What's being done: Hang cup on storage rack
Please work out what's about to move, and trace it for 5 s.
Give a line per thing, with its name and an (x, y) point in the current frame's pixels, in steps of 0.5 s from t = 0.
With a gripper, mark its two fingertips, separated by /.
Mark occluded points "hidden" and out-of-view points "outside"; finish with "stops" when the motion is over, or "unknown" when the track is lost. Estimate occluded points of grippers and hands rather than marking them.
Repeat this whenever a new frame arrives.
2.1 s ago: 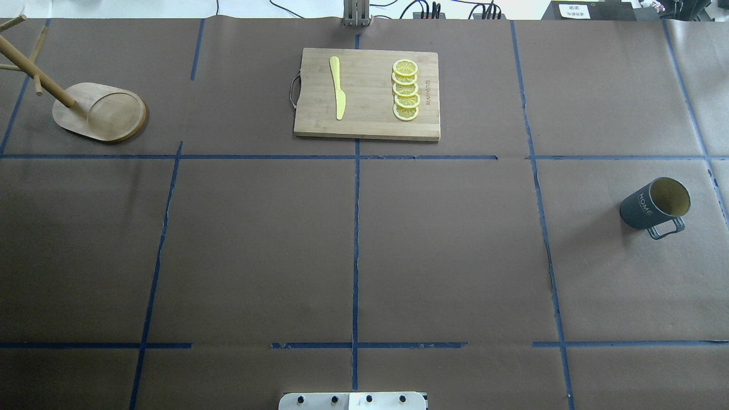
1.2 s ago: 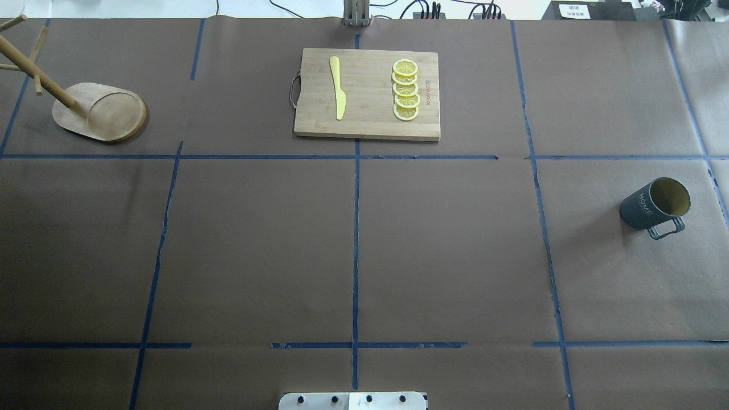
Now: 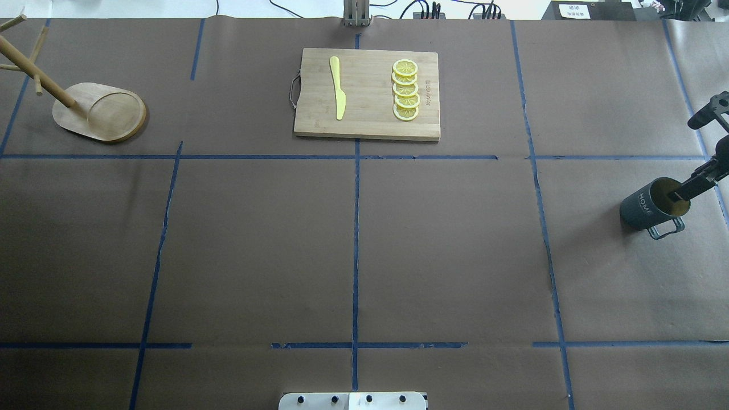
dark teal mug: (655, 206) (655, 206) (656, 205) (657, 203) (648, 191) (568, 184) (482, 184) (427, 204) (373, 225) (355, 230) (354, 229)
robot's right gripper: (676, 194)/(703, 171) (660, 206)/(684, 184) (662, 202)/(672, 193) (668, 191)/(669, 190) (653, 176)/(655, 175) (580, 174)/(582, 174) (486, 191)/(488, 192) (406, 210)/(408, 211) (380, 237)/(382, 238) (374, 240)/(376, 241) (363, 229)/(385, 241)

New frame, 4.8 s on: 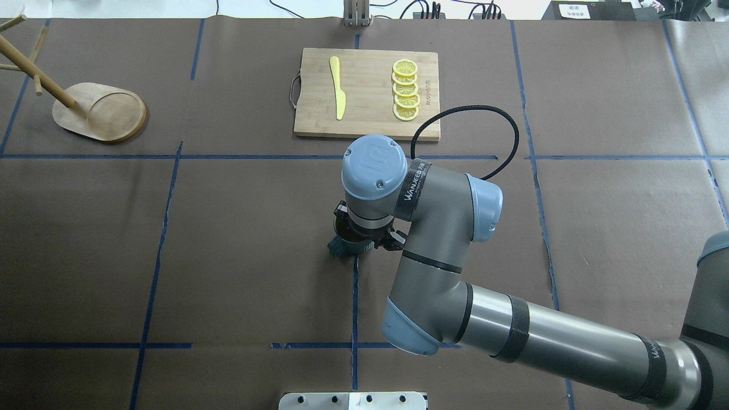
robot's left gripper: outside outside outside outside outside outside (60, 137)/(85, 163) (190, 160)/(217, 189) (266, 218)/(292, 250) (304, 236)/(331, 269) (319, 235)/(347, 266)
robot's right gripper: (367, 235)/(381, 243) (363, 200)/(404, 219) (437, 151)/(484, 161) (591, 119)/(637, 114) outside outside stops

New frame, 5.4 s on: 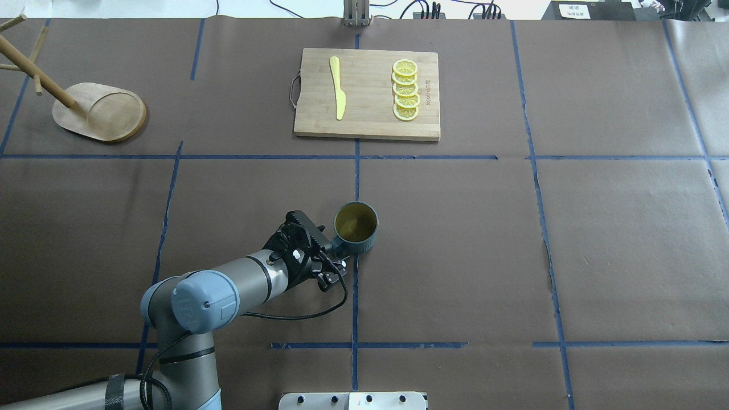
dark teal mug: (354, 229) (354, 228) (357, 222) (359, 208) (322, 154) (278, 100) (196, 34) (156, 19) (120, 9) (93, 7) (69, 10)
robot's left gripper: (322, 231)/(346, 258) (330, 230)/(351, 254) (336, 236)/(347, 249) (340, 220)/(347, 226) (319, 182)/(328, 184) (277, 123)/(283, 116) (204, 50)/(206, 38) (152, 6)/outside (94, 5)/outside (55, 19)/(47, 6) (36, 26)/(28, 13)

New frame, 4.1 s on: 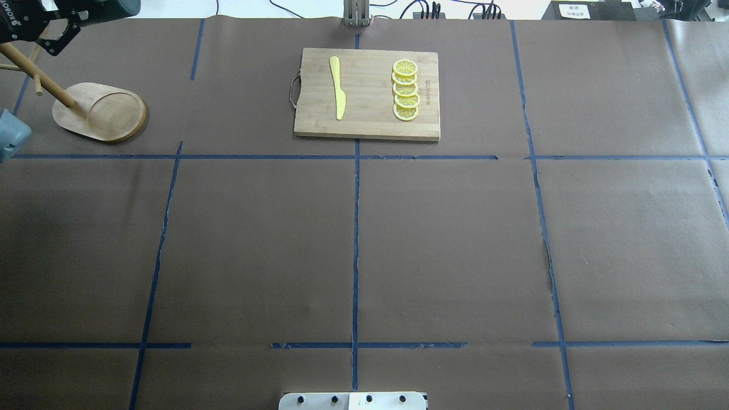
dark teal mug: (109, 6) (86, 8) (62, 11) (46, 11) (49, 7) (35, 19) (28, 27) stops
robot's left gripper: (82, 8)/outside (48, 23)/(40, 10) (36, 22)/(28, 9) (47, 6)/outside (45, 9)/outside (32, 27)/(24, 15) (26, 39)/(18, 28) (31, 53)/(9, 21) (33, 69)/outside (15, 102)/outside outside

